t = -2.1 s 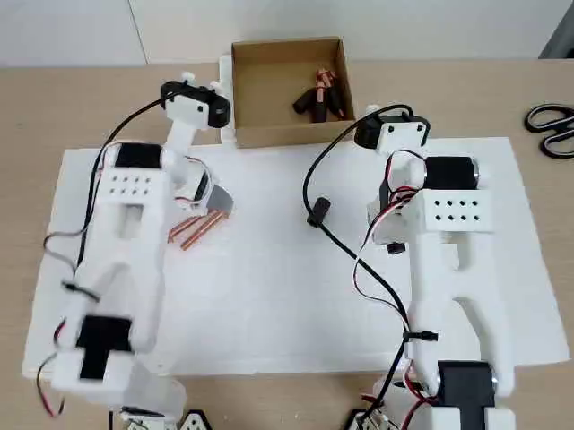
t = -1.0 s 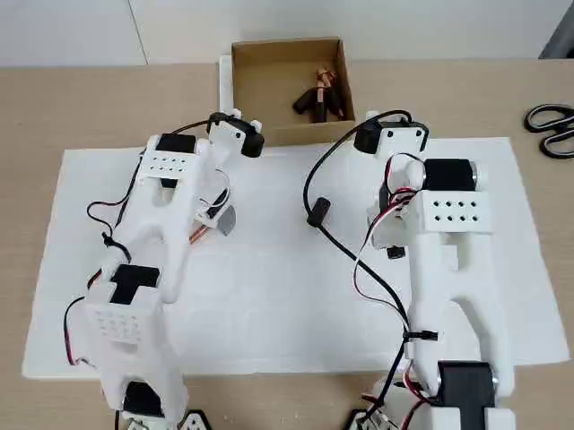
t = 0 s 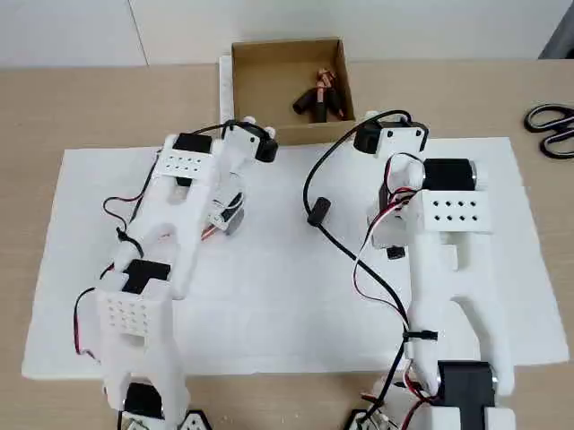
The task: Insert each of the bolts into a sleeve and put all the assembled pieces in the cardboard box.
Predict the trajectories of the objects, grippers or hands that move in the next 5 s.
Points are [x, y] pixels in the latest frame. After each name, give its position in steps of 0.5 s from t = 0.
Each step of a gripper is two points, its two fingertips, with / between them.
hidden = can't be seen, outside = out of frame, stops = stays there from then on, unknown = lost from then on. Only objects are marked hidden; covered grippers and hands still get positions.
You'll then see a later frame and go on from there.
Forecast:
copper bolt: [216, 226] [233, 214] [208, 212] [192, 205] [192, 185] [213, 155] [216, 155] [253, 184] [269, 200] [269, 206] [268, 211]
black sleeve: [395, 244] [395, 244] [403, 222] [401, 212] [376, 222] [342, 234] [321, 245] [300, 248] [288, 253] [286, 257] [285, 257]
left gripper: [221, 219]/[228, 233] [234, 210]/[240, 221] [208, 201]/[217, 209] [190, 190]/[203, 195] [185, 173]/[201, 176] [204, 140]/[223, 142] [193, 132]/[222, 129] [239, 166]/[262, 165] [258, 184]/[279, 184] [258, 190]/[279, 190] [257, 195]/[277, 196]
right gripper: [384, 241]/[404, 238] [384, 241]/[404, 238] [392, 224]/[414, 219] [387, 214]/[412, 208] [362, 219]/[388, 213] [330, 233]/[353, 226] [309, 247]/[331, 238] [287, 250]/[309, 241] [276, 258]/[297, 246] [274, 262]/[294, 250] [274, 262]/[293, 250]

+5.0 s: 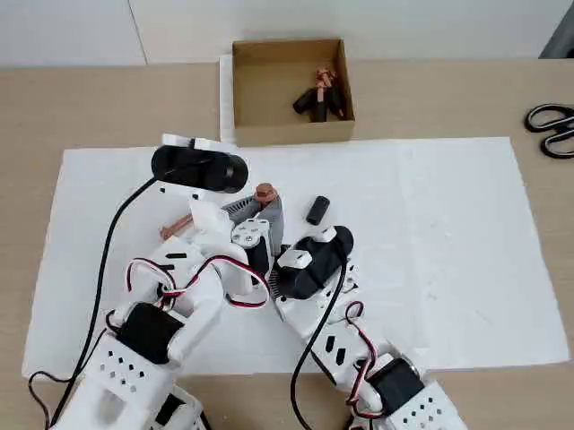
copper bolt: [268, 211] [279, 228] [279, 238] [279, 247] [298, 244] hidden hidden hidden hidden hidden hidden
black sleeve: [285, 257] [286, 256] [285, 256] [284, 256] [301, 253] hidden hidden hidden hidden hidden hidden
left gripper: [257, 195]/[277, 196] [268, 213]/[288, 215] [268, 224]/[288, 226] [266, 233]/[291, 237] [218, 213]/[258, 216] [141, 219]/[190, 217] [105, 250]/[149, 248] [108, 256]/[151, 256] stops
right gripper: [274, 262]/[293, 250] [275, 262]/[295, 249] [274, 262]/[294, 249] [274, 262]/[293, 249] [290, 252]/[311, 243] [333, 218]/[356, 211] [339, 116]/[361, 109] [296, 71]/[316, 65] [276, 80]/[297, 75] [275, 89]/[301, 85] [291, 95]/[319, 91]

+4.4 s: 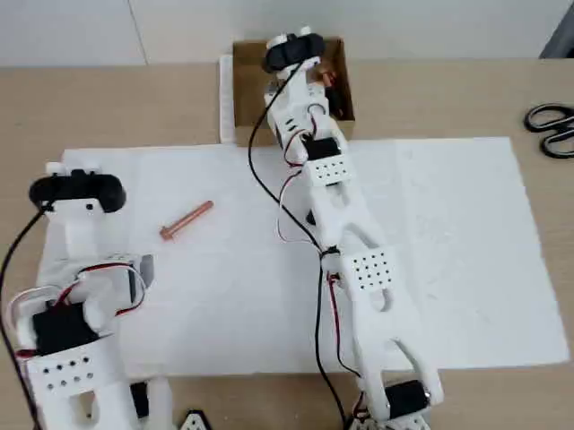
right gripper: [272, 88]/[297, 84] [287, 94]/[315, 90] [303, 100]/[334, 95] [313, 131]/[343, 124] [316, 161]/[346, 155] [311, 182]/[339, 181] [304, 187]/[333, 192] [301, 195]/[330, 203] [300, 196]/[328, 205] [300, 197]/[327, 206] [298, 201]/[326, 208]

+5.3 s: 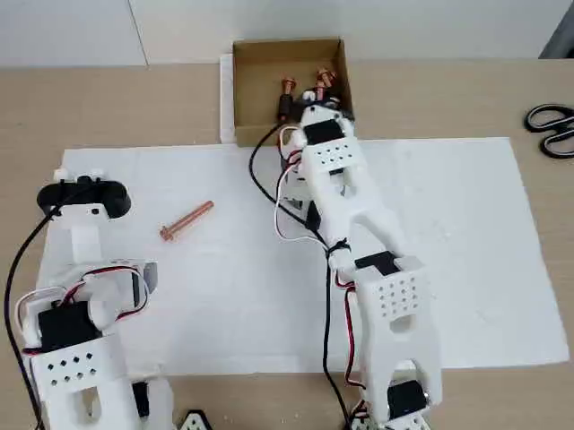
copper bolt: [187, 220] [194, 220] [189, 221] [189, 221] [189, 221] [189, 221] [189, 221] [189, 220] [189, 217] [190, 224] [191, 231]
black sleeve: [315, 215] [318, 215] [317, 216] [322, 210] [338, 192] [351, 190] stops
left gripper: [111, 263]/[153, 264] [111, 263]/[153, 264] [111, 263]/[153, 264] [110, 262]/[152, 263] [104, 255]/[147, 254] [141, 224]/[177, 212] [173, 234]/[197, 207] [176, 238]/[190, 209] [177, 238]/[184, 212] [179, 237]/[185, 219] [184, 236]/[194, 229]
right gripper: [297, 203]/[325, 210] [305, 206]/[328, 211] [307, 207]/[326, 211] [312, 202]/[332, 204] [326, 185]/[347, 183] [339, 185]/[360, 181] stops

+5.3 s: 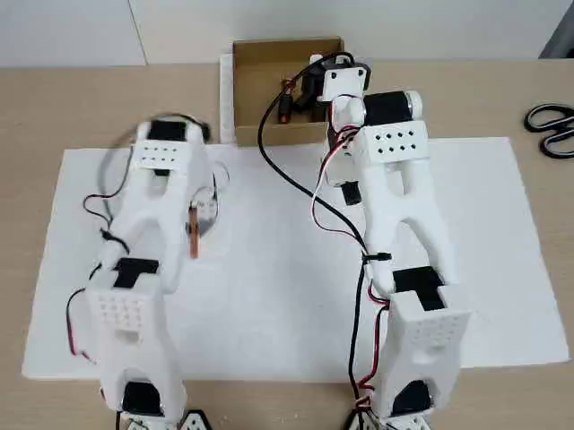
copper bolt: [194, 229] [193, 236] [195, 234] [197, 231] [197, 230] [195, 211] [189, 181] [197, 185] [199, 185] [199, 185] [189, 161]
black sleeve: [351, 190] [351, 190] [351, 190] [351, 190] [351, 190] [354, 176] hidden hidden [341, 179] [336, 194] [325, 211]
left gripper: [187, 233]/[201, 233] [187, 237]/[200, 241] [190, 231]/[202, 234] [192, 224]/[204, 226] [193, 222]/[206, 224] [191, 201]/[204, 203] [184, 168]/[198, 170] [192, 168]/[206, 171] [194, 168]/[208, 171] [194, 168]/[208, 171] [176, 145]/[198, 144]
right gripper: [339, 185]/[360, 181] [339, 185]/[360, 181] [339, 185]/[360, 181] [339, 185]/[360, 181] [339, 185]/[360, 181] [342, 172]/[363, 168] [360, 165]/[382, 160] [352, 188]/[374, 182] [329, 185]/[351, 177] [322, 192]/[346, 185] [311, 209]/[335, 201]

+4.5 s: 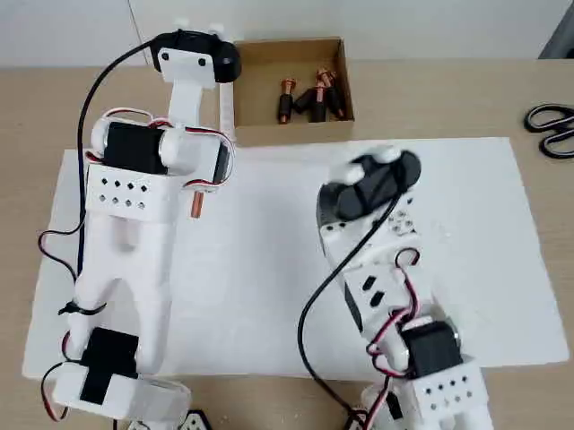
copper bolt: [199, 185] [189, 161] [180, 137] [196, 132] [251, 157] [287, 181] [290, 198] [290, 198] [289, 195] [284, 190] [291, 195]
black sleeve: [336, 194] [325, 211] [314, 228] [307, 238] stops
left gripper: [194, 168]/[208, 171] [176, 145]/[198, 144] [159, 122]/[189, 117] [174, 118]/[205, 113] [238, 145]/[261, 143] [279, 172]/[298, 172] [281, 187]/[300, 187] [280, 186]/[299, 187] [279, 183]/[298, 183] [274, 177]/[293, 177] [281, 183]/[300, 183]
right gripper: [322, 192]/[346, 185] [311, 209]/[335, 201] [301, 225]/[324, 218] [294, 237]/[317, 228] [292, 240]/[316, 229] stops

